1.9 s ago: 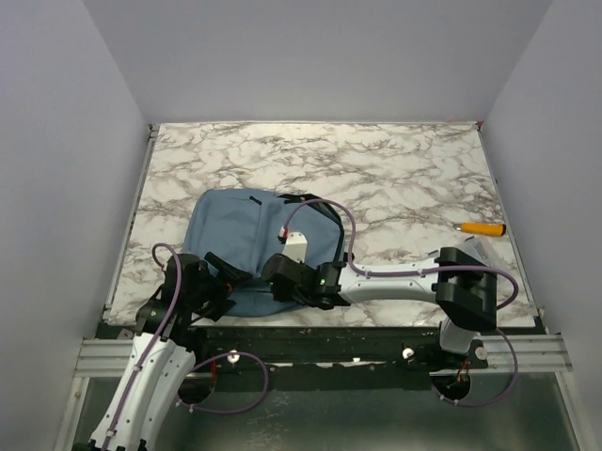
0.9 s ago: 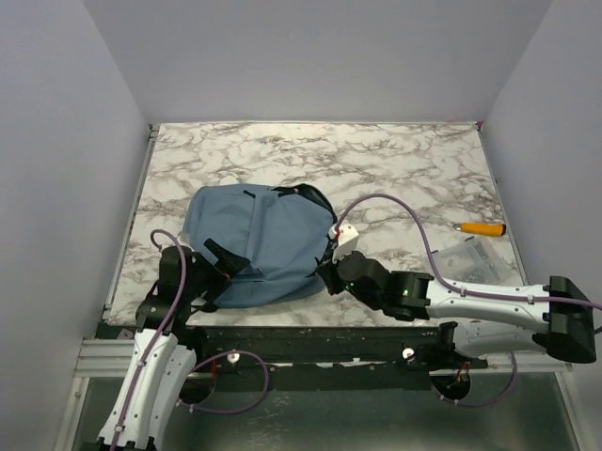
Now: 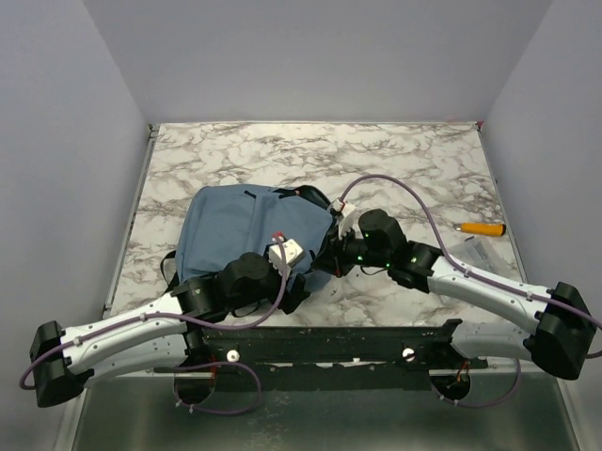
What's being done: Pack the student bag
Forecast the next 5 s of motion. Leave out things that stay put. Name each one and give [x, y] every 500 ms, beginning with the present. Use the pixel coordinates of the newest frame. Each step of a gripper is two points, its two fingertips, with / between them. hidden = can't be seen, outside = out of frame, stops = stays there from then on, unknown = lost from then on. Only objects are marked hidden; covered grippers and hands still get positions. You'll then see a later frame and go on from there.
robot's left gripper: [292, 273]/[309, 292] [308, 276]/[308, 276] [306, 287]/[306, 287] [307, 280]/[325, 303] [347, 239]/[370, 256] [351, 236]/[367, 250] [352, 242]/[358, 248] [349, 239]/[349, 239] [342, 233]/[342, 233] [348, 238]/[349, 238] [348, 238]/[360, 246]
robot's right gripper: [312, 264]/[312, 264] [323, 254]/[323, 254] [347, 206]/[347, 206] [360, 211]/[364, 212] [389, 236]/[405, 244] [395, 236]/[411, 244] [397, 237]/[413, 246] [376, 256]/[391, 263] [345, 264]/[355, 266] [349, 259]/[358, 263] [369, 253]/[381, 257]

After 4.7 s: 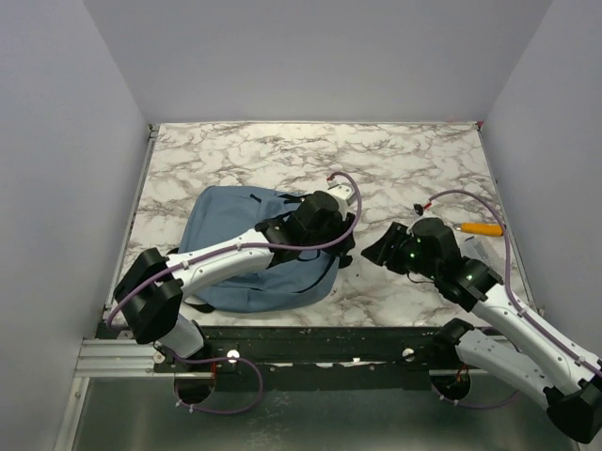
robot's left gripper: [345, 239]/[354, 244] [344, 238]/[356, 247] [344, 241]/[353, 247] [346, 244]/[346, 244] [348, 239]/[348, 239] [347, 241]/[347, 241] [343, 237]/[343, 237] [327, 220]/[327, 220] [333, 216]/[333, 216] [331, 196]/[331, 196] [323, 214]/[326, 215]
robot's right gripper: [364, 251]/[375, 256] [369, 253]/[381, 258] [370, 254]/[382, 258] [367, 256]/[380, 261] [340, 267]/[352, 269] [328, 260]/[334, 263] [327, 263]/[327, 263] [325, 265]/[325, 265] [327, 266]/[327, 266] [324, 281]/[324, 281] [321, 271]/[336, 273]

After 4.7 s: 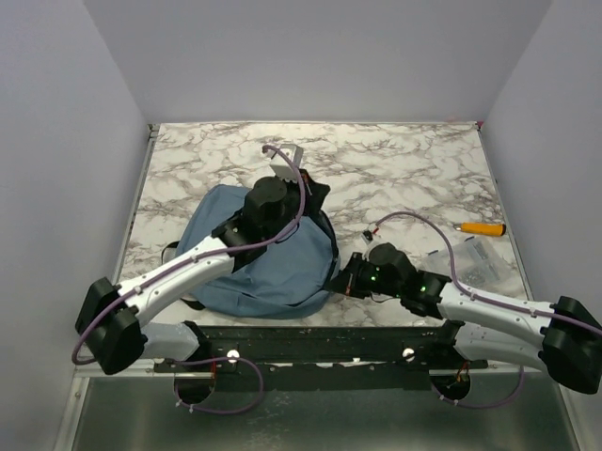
robot's left gripper: [329, 187]/[329, 187] [311, 227]/[323, 230] [302, 247]/[320, 251] [301, 245]/[318, 245] [311, 235]/[327, 233] [315, 230]/[331, 229] [318, 222]/[328, 224] [346, 259]/[351, 261] [319, 251]/[330, 256] [336, 262]/[346, 280] [349, 271]/[349, 272]
robot's right gripper: [327, 286]/[327, 286] [322, 255]/[338, 255] [328, 239]/[339, 238] [335, 240]/[335, 240] [334, 263]/[334, 263] [320, 295]/[320, 295] [333, 277]/[333, 277] [344, 280]/[344, 280] [349, 277]/[349, 277] [345, 263]/[345, 263] [343, 261]/[345, 261]

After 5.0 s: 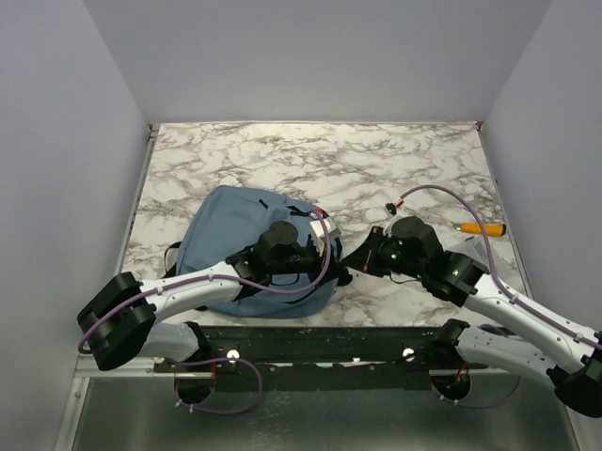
blue backpack: [257, 254] [258, 253] [259, 252] [261, 251] [264, 251] [266, 251] stops
robot's left gripper: [349, 271]/[349, 272] [350, 265]/[350, 265] [355, 256]/[355, 256] [353, 251]/[353, 251] [343, 206]/[343, 206] [333, 197]/[333, 197] [335, 202]/[335, 202] [329, 200]/[329, 200] [306, 192]/[306, 192] [302, 186]/[314, 186] [255, 179]/[275, 206]
robot's right gripper: [343, 261]/[344, 261] [354, 272]/[372, 280] [333, 270]/[348, 278] [334, 272]/[334, 272] [331, 277]/[331, 277] [326, 267]/[341, 269] [331, 225]/[347, 225] [339, 222]/[339, 222] [350, 231]/[350, 231] [350, 226]/[360, 226] [376, 184]/[403, 183]

